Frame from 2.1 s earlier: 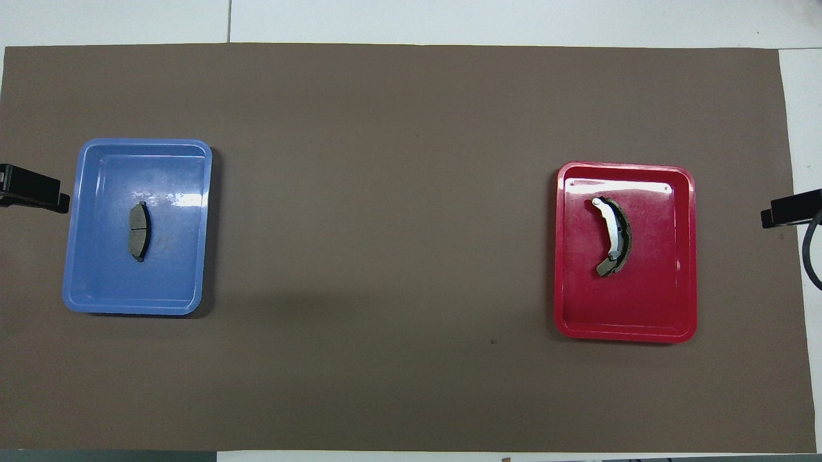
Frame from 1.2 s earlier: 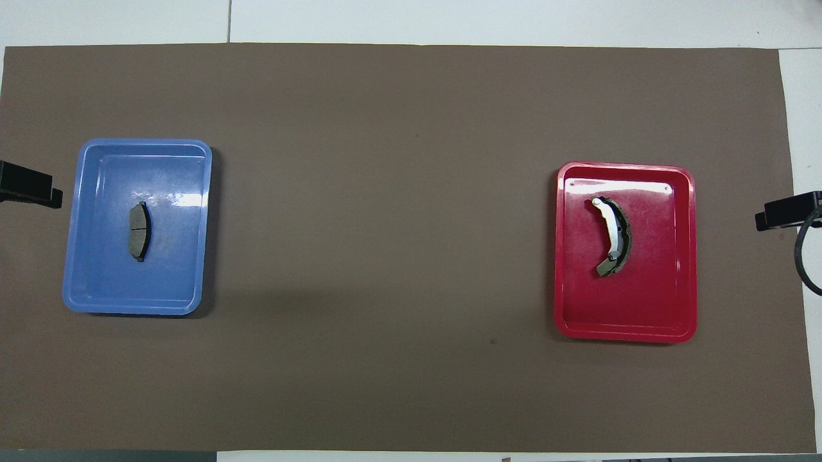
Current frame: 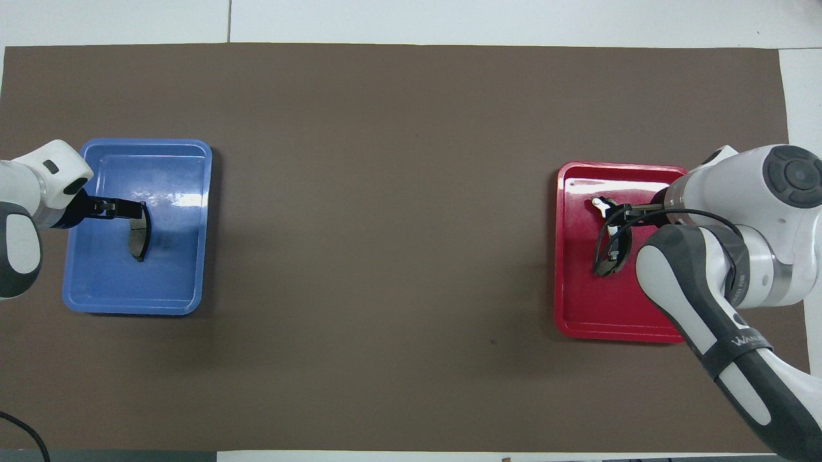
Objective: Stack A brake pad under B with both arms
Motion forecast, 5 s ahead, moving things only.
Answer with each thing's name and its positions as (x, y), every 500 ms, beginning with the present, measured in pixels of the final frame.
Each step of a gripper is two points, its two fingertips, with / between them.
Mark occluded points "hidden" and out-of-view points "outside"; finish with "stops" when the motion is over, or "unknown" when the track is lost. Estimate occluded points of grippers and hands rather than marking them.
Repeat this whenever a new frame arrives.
small dark brake pad: (139, 231) (139, 231) (138, 230) (144, 212) hidden hidden hidden (381, 226) (381, 226) hidden hidden
curved brake shoe with silver lever: (613, 236) (613, 236) (612, 236) (610, 235) (660, 224) (704, 214) (691, 226) (643, 223) (550, 214) hidden hidden
robot's left gripper: (129, 213)/(80, 212) (148, 232)/(105, 232) (140, 236)/(119, 236) (154, 217)/(134, 216) (305, 225)/(286, 225) (388, 230)/(369, 229) (398, 228)/(358, 227) (326, 186)/(276, 192) (169, 184)/(111, 188) (51, 184)/outside (43, 201)/outside
robot's right gripper: (660, 223)/(612, 223) (642, 234)/(600, 234) (638, 234)/(602, 235) (622, 236)/(601, 237) (668, 212)/(644, 216) (733, 205)/(705, 210) (714, 221)/(687, 227) (688, 214)/(662, 219) (515, 211)/(490, 214) (427, 227)/(406, 229) (411, 224)/(390, 226)

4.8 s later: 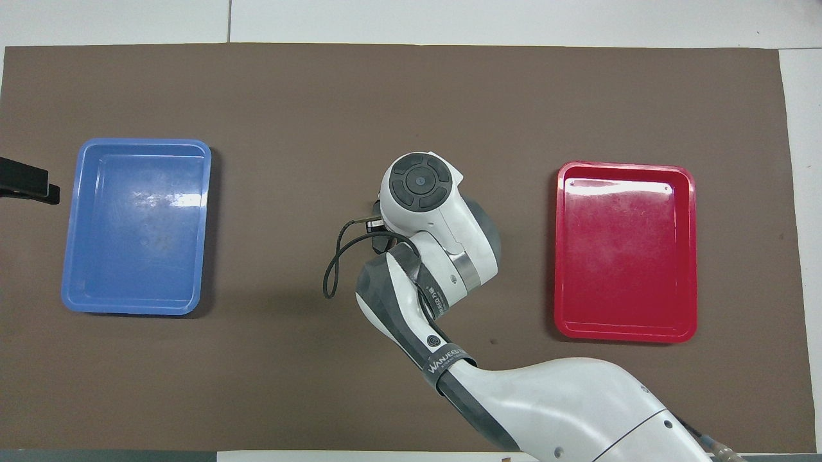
robot's right gripper: (415, 229)/(394, 232) (410, 222)/(389, 224) (402, 221)/(381, 222) (401, 224)/(380, 225) (399, 223)/(378, 224) (402, 225)/(376, 226) (412, 223)/(366, 225) (532, 188)/(478, 181) (749, 196)/(685, 192) (816, 202)/(743, 201) outside/(766, 210)

